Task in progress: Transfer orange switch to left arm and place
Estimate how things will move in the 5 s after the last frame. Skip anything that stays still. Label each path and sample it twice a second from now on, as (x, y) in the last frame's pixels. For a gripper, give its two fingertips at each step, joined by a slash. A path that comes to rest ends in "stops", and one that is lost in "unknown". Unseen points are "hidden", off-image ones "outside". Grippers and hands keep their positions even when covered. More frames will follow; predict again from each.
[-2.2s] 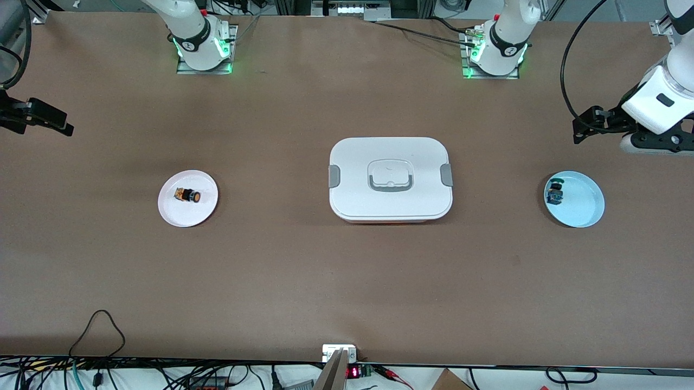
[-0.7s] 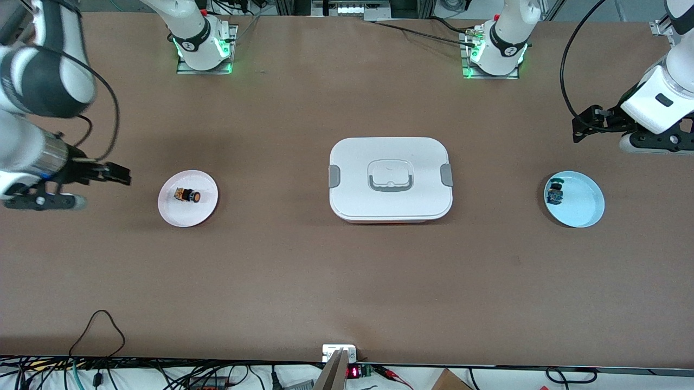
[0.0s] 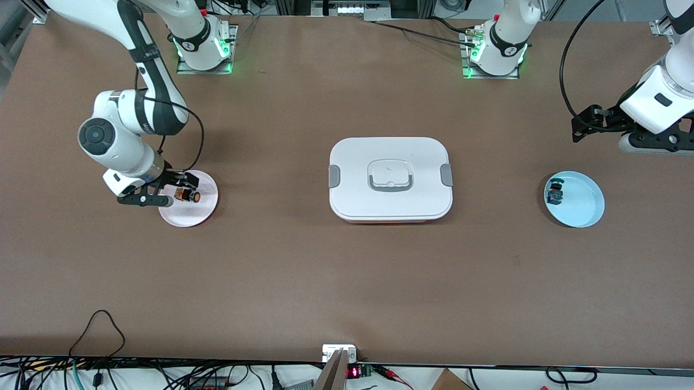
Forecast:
orange and black switch: (188, 195) (188, 195) (188, 195) (188, 195) (188, 195) (188, 195) (185, 193) (183, 192) (191, 195) (229, 191) (272, 172)
robot's left gripper: (575, 139)/(620, 141) (574, 138)/(619, 140) (570, 137)/(614, 139) (570, 137)/(614, 139) (570, 137)/(614, 139) (570, 137)/(614, 139) (570, 137)/(614, 139) (570, 137)/(614, 139) (569, 136)/(614, 139) (527, 128)/(564, 136) (464, 118)/(482, 130)
robot's right gripper: (164, 186)/(193, 188) (170, 188)/(197, 191) (171, 192)/(198, 195) (171, 191)/(198, 195) (173, 192)/(199, 196) (179, 193)/(198, 196) (181, 191)/(201, 193) (172, 191)/(195, 191) (180, 201)/(206, 195) (221, 201)/(243, 183) (274, 188)/(286, 157)

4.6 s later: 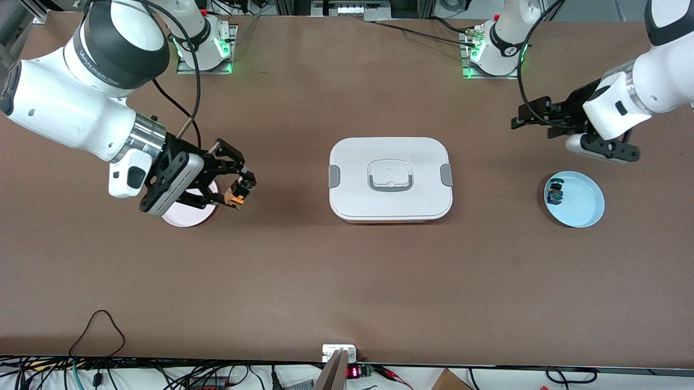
orange and black switch: (240, 190) (283, 167) (315, 153) (343, 142) (352, 138) (352, 138) (360, 142) (400, 158) (446, 170) hidden hidden
robot's left gripper: (511, 124)/(544, 134) (454, 118)/(468, 130) (388, 128)/(387, 135) (355, 133)/(353, 138) (352, 139)/(350, 145) (347, 140)/(346, 143) (351, 142)/(351, 146) (387, 156)/(394, 164) (443, 165)/(453, 175) (489, 179)/(499, 190) (552, 201)/(558, 214)
robot's right gripper: (233, 202)/(252, 179) (282, 180)/(291, 148) (319, 165)/(321, 130) (348, 160)/(347, 125) (357, 155)/(356, 120) (357, 155)/(356, 121) (350, 162)/(349, 115) (300, 178)/(305, 133) (251, 176)/(264, 142) (194, 177)/(223, 164) (100, 167)/(141, 166)

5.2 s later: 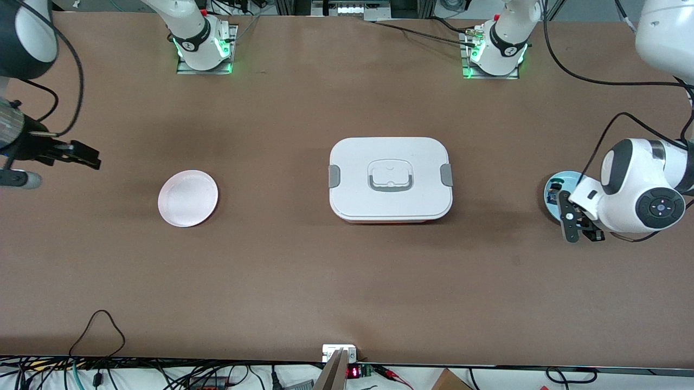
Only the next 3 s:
robot's left gripper: (575, 207)/(578, 221) (581, 195)/(583, 207) (576, 195)/(578, 212) (586, 174)/(593, 204) (576, 154)/(600, 181) (581, 149)/(624, 162) (582, 149)/(627, 149)
robot's right gripper: (56, 162)/(97, 165) (47, 159)/(88, 163) (35, 155)/(79, 156) stops

